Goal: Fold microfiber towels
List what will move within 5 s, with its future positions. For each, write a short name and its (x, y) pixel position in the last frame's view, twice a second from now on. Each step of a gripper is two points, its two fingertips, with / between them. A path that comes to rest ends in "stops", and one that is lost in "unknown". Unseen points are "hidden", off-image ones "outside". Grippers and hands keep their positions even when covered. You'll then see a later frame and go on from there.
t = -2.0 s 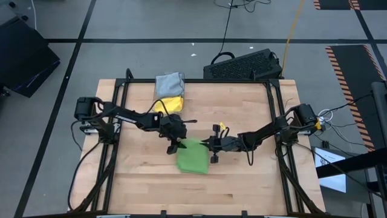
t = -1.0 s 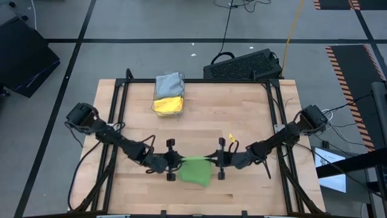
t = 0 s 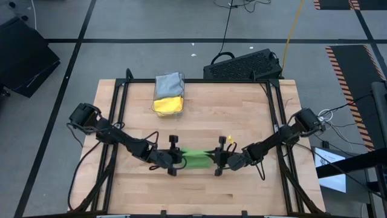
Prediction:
green microfiber towel: (196, 158) (196, 159) (196, 160) (196, 160) (196, 160) (193, 157) (180, 129) (167, 101) stops
robot's left gripper: (188, 154)/(188, 154) (186, 161)/(186, 165) (188, 158)/(187, 169) (192, 146)/(193, 155) (190, 154)/(191, 162) (189, 161)/(188, 162) (178, 131)/(177, 132) (164, 100)/(164, 101) (164, 102)/(164, 102) (161, 96)/(163, 102) (154, 83)/(158, 91)
robot's right gripper: (205, 151)/(205, 151) (205, 160)/(205, 158) (208, 176)/(206, 167) (211, 175)/(210, 167) (214, 171)/(213, 164) (213, 167)/(212, 159) (212, 155)/(213, 147) (212, 155)/(213, 148) (212, 155)/(212, 148) (212, 155)/(212, 147) (211, 149)/(212, 141)

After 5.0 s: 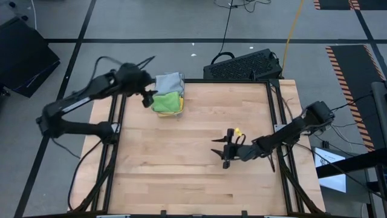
robot's left gripper: (154, 83)/(158, 91) (157, 100)/(160, 108) (163, 114)/(163, 115) (162, 123)/(162, 124) (161, 127)/(161, 127) (161, 129)/(161, 129) (160, 131)/(160, 132) (159, 133)/(159, 133) (154, 132)/(154, 132) (151, 129)/(151, 129) (153, 122)/(153, 122)
robot's right gripper: (211, 149)/(212, 141) (220, 137)/(221, 133) (229, 129)/(229, 129) (232, 130)/(232, 130) (233, 129)/(233, 129) (237, 128)/(237, 128) (243, 126)/(243, 126) (242, 129)/(242, 129) stops

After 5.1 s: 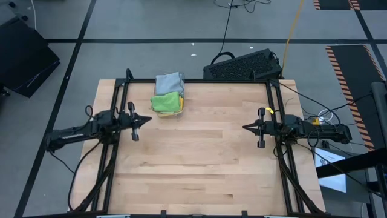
robot's left gripper: (152, 119)/(152, 119) (153, 123)/(153, 123) (153, 124)/(153, 124) (152, 128)/(152, 128) stops

